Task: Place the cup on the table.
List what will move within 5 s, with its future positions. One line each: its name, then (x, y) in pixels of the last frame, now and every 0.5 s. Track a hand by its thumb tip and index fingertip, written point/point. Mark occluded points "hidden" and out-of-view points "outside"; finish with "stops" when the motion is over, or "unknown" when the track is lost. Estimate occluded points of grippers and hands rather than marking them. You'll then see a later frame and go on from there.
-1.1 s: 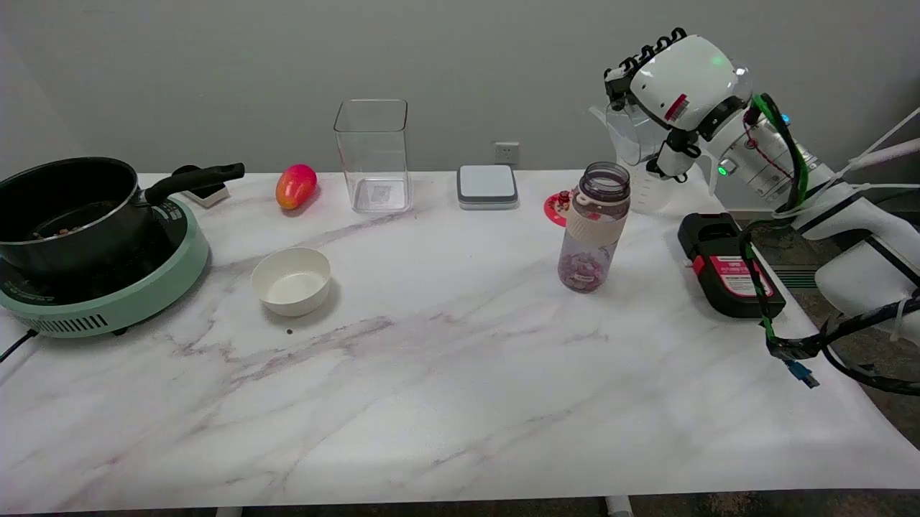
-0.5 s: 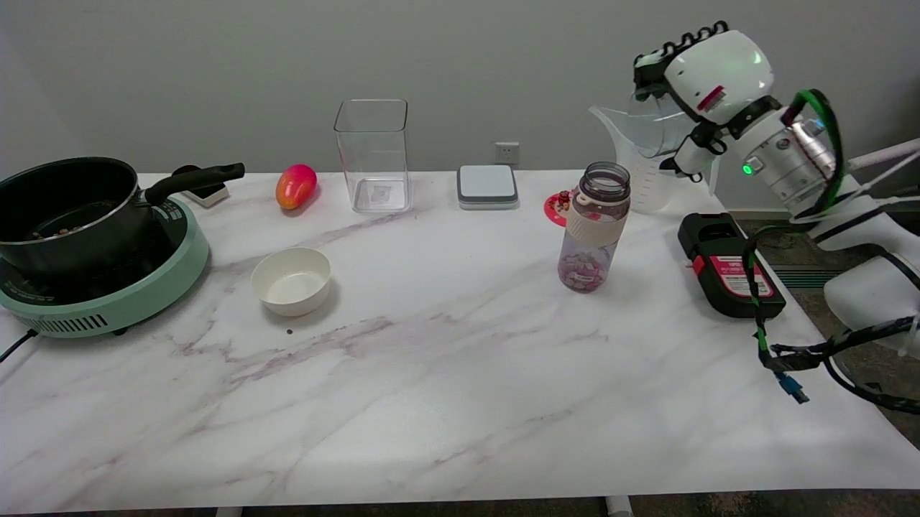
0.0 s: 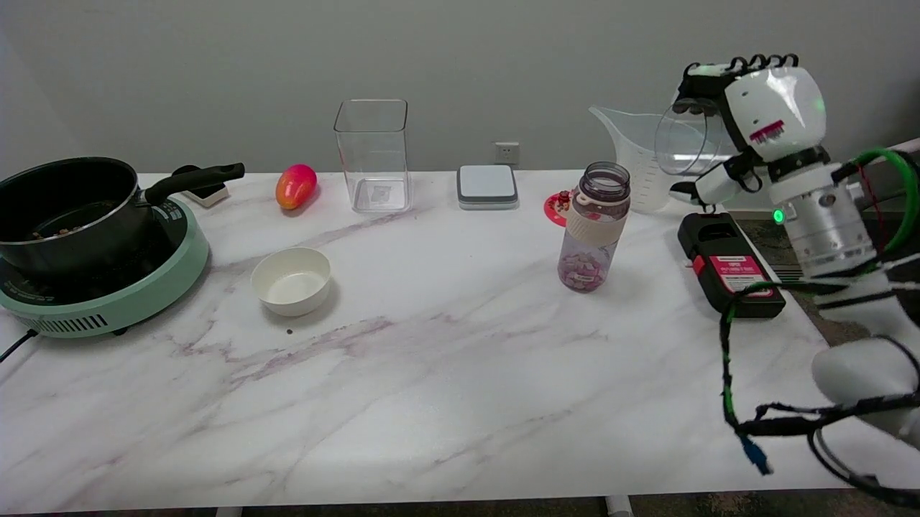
clear plastic cup: (713, 145) (696, 208) (663, 283) (610, 330) (572, 323) (545, 315) (533, 309) (528, 306) (527, 306) (525, 307) (523, 312)
five-fingered robot hand: (670, 190)/(676, 108) (632, 251)/(671, 159) (593, 313)/(646, 231) (543, 353)/(590, 274) (511, 346)/(553, 265) (492, 339)/(523, 258) (487, 331)/(509, 253) (487, 328)/(504, 252) (487, 331)/(502, 255) (488, 325)/(501, 257) (491, 324)/(495, 258)

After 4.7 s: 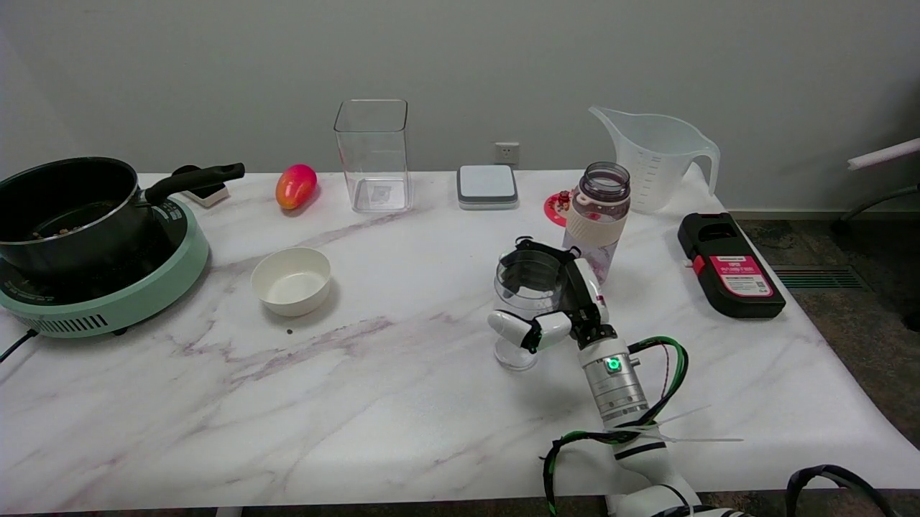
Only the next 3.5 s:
five-fingered robot hand: (489, 317)/(500, 258) (492, 329)/(492, 257) (500, 347)/(492, 250) (517, 358)/(495, 248) (528, 350)/(504, 245) (539, 341)/(517, 242) (555, 340)/(533, 245) (579, 344)/(559, 252)

